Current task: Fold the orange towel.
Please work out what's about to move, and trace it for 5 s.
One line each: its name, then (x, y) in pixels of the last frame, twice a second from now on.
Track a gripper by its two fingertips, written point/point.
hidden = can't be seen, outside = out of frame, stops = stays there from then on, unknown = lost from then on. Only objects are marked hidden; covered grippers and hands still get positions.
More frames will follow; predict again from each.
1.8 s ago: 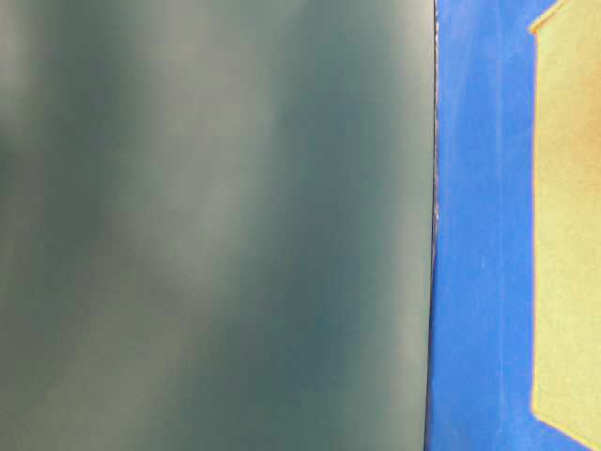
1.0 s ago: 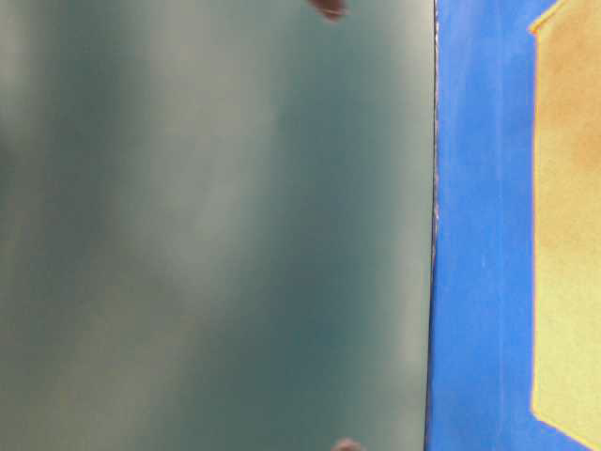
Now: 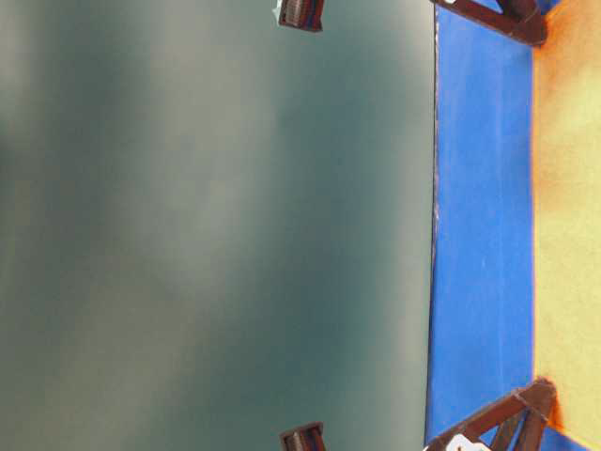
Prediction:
orange towel: (575, 224) (568, 222) (561, 220) (554, 218) (580, 188) hidden hidden hidden hidden hidden hidden
left gripper: (542, 380)/(552, 388) (532, 389)/(541, 397) (521, 398)/(530, 407) (511, 408)/(519, 416) outside outside outside outside (589, 425)/(597, 438) outside outside
right gripper: (538, 45)/(546, 38) (516, 38)/(523, 30) (493, 31)/(501, 23) (471, 25)/(478, 16) outside outside outside outside outside outside outside

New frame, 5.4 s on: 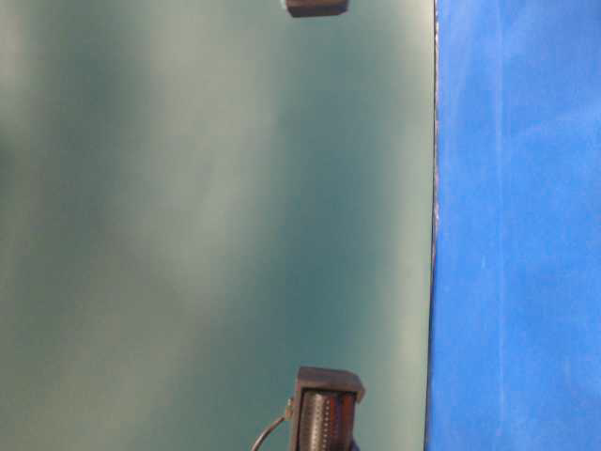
orange towel: hidden (554, 233) (499, 223) (499, 197) (484, 131) (484, 86) (513, 81) (557, 150) (554, 171) (555, 181) (555, 185)
left gripper: outside outside outside (416, 326)/(423, 337) (375, 105)/(384, 117) (382, 23)/(392, 32) (477, 36)/(483, 42) (599, 137)/(599, 151) (599, 201)/(599, 219) (557, 231)/(599, 259) (400, 319)/(442, 363)
right gripper: outside outside outside (370, 45)/(377, 37) (326, 154)/(332, 148) (333, 150)/(339, 144) (365, 115)/(371, 108) (413, 181)/(419, 174) (437, 213)/(444, 206) (418, 214)/(427, 207) (345, 153)/(361, 144)

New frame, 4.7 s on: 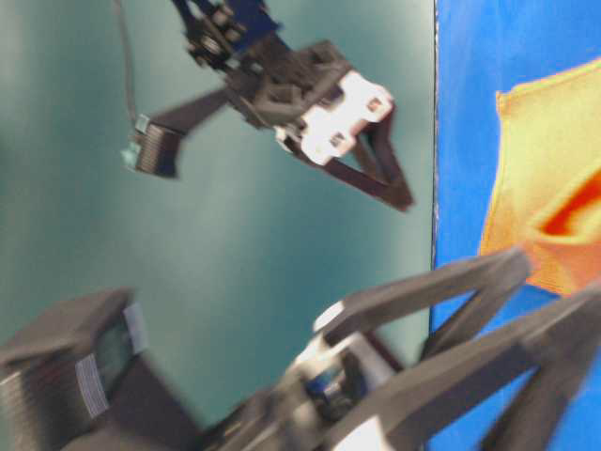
orange towel: (556, 183) (554, 186) (554, 186) (554, 186) (554, 186) (555, 186) (556, 186) (552, 186) (532, 185) (513, 184) (508, 181)
left gripper: (526, 256)/(599, 289) (309, 364)/(326, 417) (263, 439)/(279, 448) (310, 407)/(322, 413) (406, 315)/(416, 322) (494, 245)/(502, 252) (509, 249)/(517, 255) (498, 253)/(505, 258) (458, 258)/(465, 263) (417, 263)/(425, 268) (411, 271)/(419, 278)
right gripper: (403, 210)/(412, 202) (303, 111)/(324, 102) (290, 28)/(305, 19) (335, 34)/(346, 26) (420, 70)/(429, 62) (505, 106)/(512, 97) (519, 128)/(527, 120) (508, 125)/(514, 120) (468, 123)/(474, 117) (427, 120)/(434, 115) (417, 112)/(424, 106)

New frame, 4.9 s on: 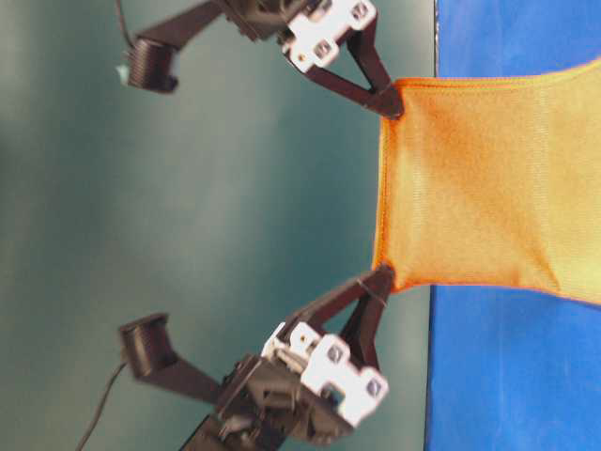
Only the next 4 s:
orange towel: (498, 183) (547, 171) (577, 169) (578, 175) stops
left gripper: (385, 267)/(393, 272) (514, 289)/(522, 297) (594, 300)/(599, 313) (599, 296)/(599, 315) outside outside outside outside outside
right gripper: (395, 118)/(402, 113) (505, 87)/(513, 80) (583, 67)/(588, 57) (599, 64)/(599, 52) outside outside outside outside outside

